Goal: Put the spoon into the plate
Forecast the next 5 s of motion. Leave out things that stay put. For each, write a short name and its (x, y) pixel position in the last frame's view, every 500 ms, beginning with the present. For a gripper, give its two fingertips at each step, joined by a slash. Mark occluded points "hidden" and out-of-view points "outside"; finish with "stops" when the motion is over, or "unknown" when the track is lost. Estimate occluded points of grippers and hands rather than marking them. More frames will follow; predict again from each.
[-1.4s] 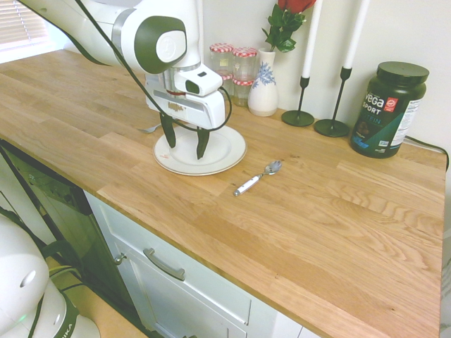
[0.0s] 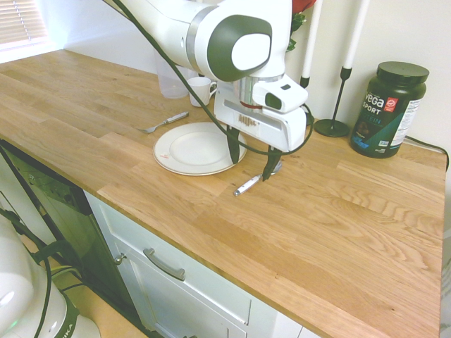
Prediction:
white-handled metal spoon: (258, 177) (258, 177) (258, 177) (258, 177) (258, 176) (259, 170) (225, 139) (190, 128) (183, 136) (190, 140) (195, 143)
black two-finger robot gripper: (235, 163)/(264, 180) (234, 177)/(263, 193) (235, 185)/(261, 199) (238, 185)/(255, 195) (242, 183)/(251, 188) (243, 178)/(250, 182) (213, 146)/(218, 149) (179, 135)/(184, 137) (172, 142)/(177, 145) (179, 145)/(184, 148) (184, 147)/(189, 149)

